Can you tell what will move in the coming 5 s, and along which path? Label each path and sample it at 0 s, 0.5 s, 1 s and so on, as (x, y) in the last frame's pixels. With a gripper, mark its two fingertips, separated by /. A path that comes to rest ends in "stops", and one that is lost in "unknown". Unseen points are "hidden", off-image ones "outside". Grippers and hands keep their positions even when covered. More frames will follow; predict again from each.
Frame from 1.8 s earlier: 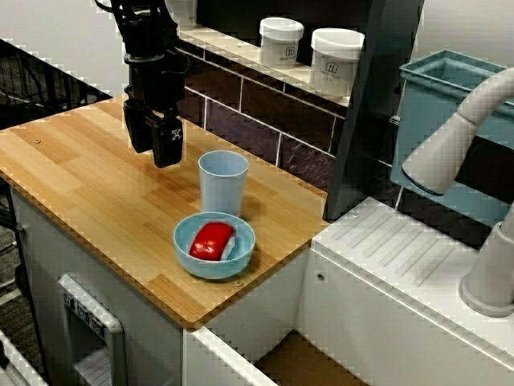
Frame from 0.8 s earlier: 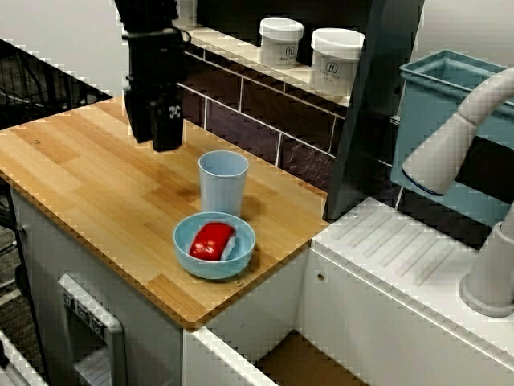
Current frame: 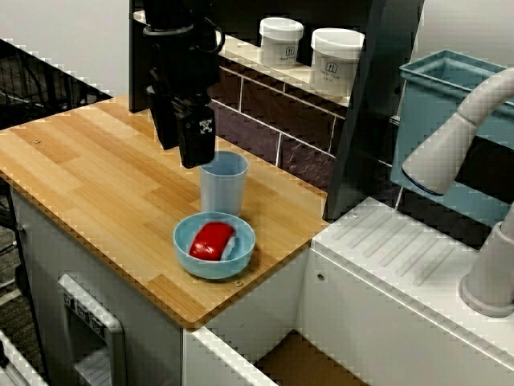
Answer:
light blue bowl: (214, 245) (214, 245) (214, 245) (214, 245) (214, 245) (214, 245) (211, 244) (188, 232) (154, 214) (127, 196) (104, 179)
pale blue plastic cup: (222, 185) (222, 185) (222, 185) (222, 185) (222, 185) (222, 185) (222, 185) (221, 184) hidden hidden (171, 144)
red and white toy sushi: (213, 243) (213, 243) (213, 243) (213, 243) (213, 243) (212, 243) (210, 242) (186, 229) (152, 211) (125, 194) (101, 176)
black robot gripper: (173, 146)/(197, 164) (197, 177)/(212, 200) (220, 203)/(226, 229) (247, 222)/(240, 255) (269, 240)/(258, 274) (276, 251)/(264, 284) (269, 247)/(252, 278) (244, 237)/(219, 261) (209, 220)/(180, 239) (180, 203)/(151, 221) (154, 185)/(126, 202)

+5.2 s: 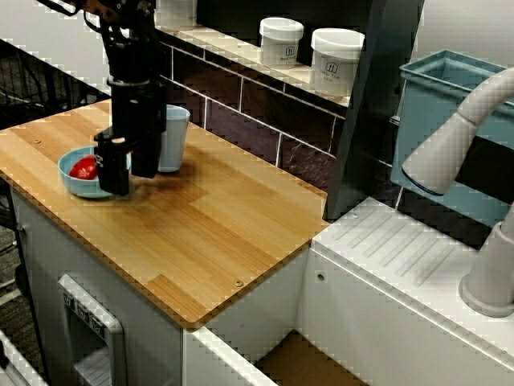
light blue bowl: (94, 171) (80, 160) (64, 154) stops
pale blue plastic cup: (168, 138) (164, 133) (159, 132) stops
red and white toy sushi: (92, 168) (78, 157) (65, 150) stops
black robot gripper: (144, 175)/(116, 193) (127, 160)/(100, 174) (110, 139)/(84, 152) (96, 115)/(77, 123) (77, 113)/(75, 120) (58, 110)/(73, 116) (52, 111)/(74, 117) (50, 112)/(75, 119) (49, 116)/(77, 123) (50, 123)/(79, 131) (50, 132)/(76, 139)

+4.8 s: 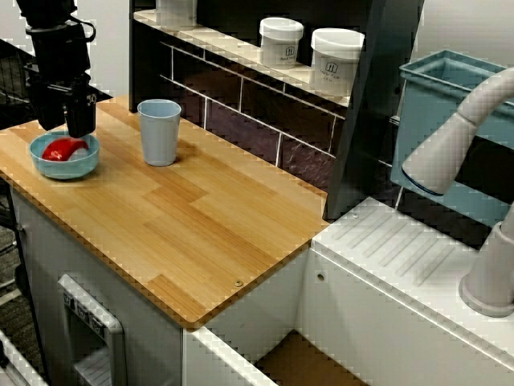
red and white toy sushi: (65, 150) (65, 150) (65, 150) (65, 150) (64, 150) (63, 148) (63, 147) (64, 142) (64, 134) (64, 126) (71, 115)
black robot gripper: (51, 127)/(80, 135) (49, 138)/(71, 144) (43, 140)/(70, 148) (47, 137)/(74, 146) (51, 135)/(78, 143) (53, 136)/(79, 145) (52, 141)/(79, 151) (52, 138)/(78, 148) (52, 129)/(77, 138) (53, 119)/(76, 128) (60, 107)/(82, 116)

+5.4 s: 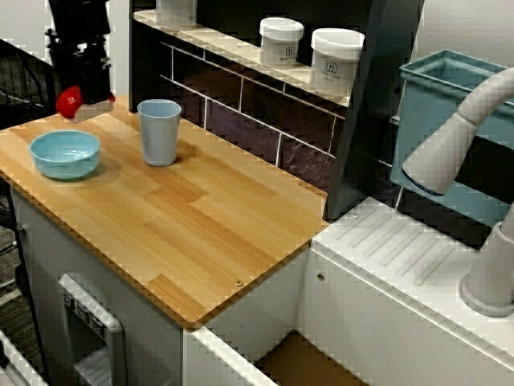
red and white toy sushi: (84, 102) (110, 114) (139, 126) (172, 143) (194, 170) (197, 182) (201, 194) (203, 204) stops
black robot gripper: (73, 93)/(95, 103) (99, 104)/(121, 116) (128, 116)/(149, 129) (161, 132)/(182, 147) (181, 158)/(203, 173) (176, 162)/(200, 178) (171, 167)/(197, 183) (164, 166)/(190, 182) (142, 141)/(167, 154) (109, 115)/(131, 127) (86, 123)/(107, 136)

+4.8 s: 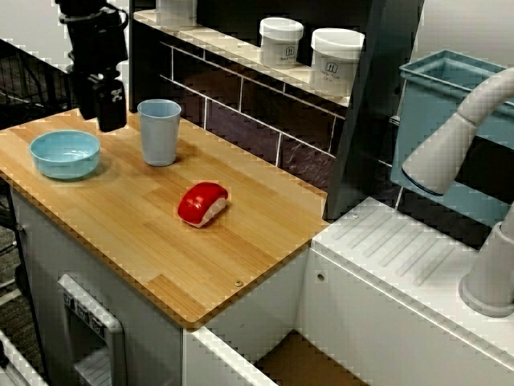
light blue bowl: (65, 154) (65, 154) (65, 154) (72, 156) (101, 162) (116, 169) (133, 180) (149, 185) (153, 187) stops
black robot gripper: (91, 117)/(112, 129) (78, 131)/(99, 146) (77, 153)/(97, 169) (88, 160)/(110, 180) (108, 175)/(134, 205) (122, 181)/(148, 212) (145, 187)/(170, 214) (163, 192)/(188, 214) (173, 193)/(198, 215) (159, 183)/(185, 203) (127, 157)/(152, 175)

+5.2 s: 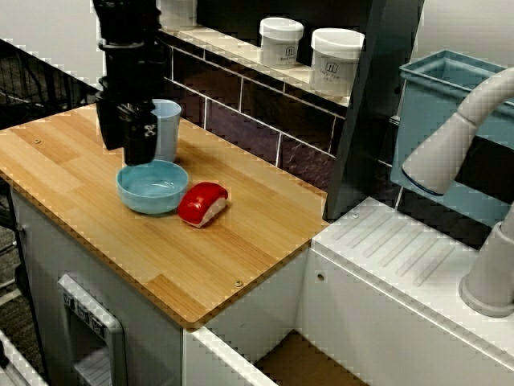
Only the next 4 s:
light blue bowl: (153, 187) (153, 187) (153, 187) (153, 187) (141, 191) (127, 179) (108, 151) (78, 104) (51, 91)
black robot gripper: (115, 147)/(139, 163) (107, 146)/(131, 161) (114, 155)/(138, 171) (114, 168)/(133, 182) (113, 174)/(124, 183) (103, 163)/(112, 170) (85, 136)/(94, 143) (54, 91)/(64, 98) (29, 79)/(39, 86)

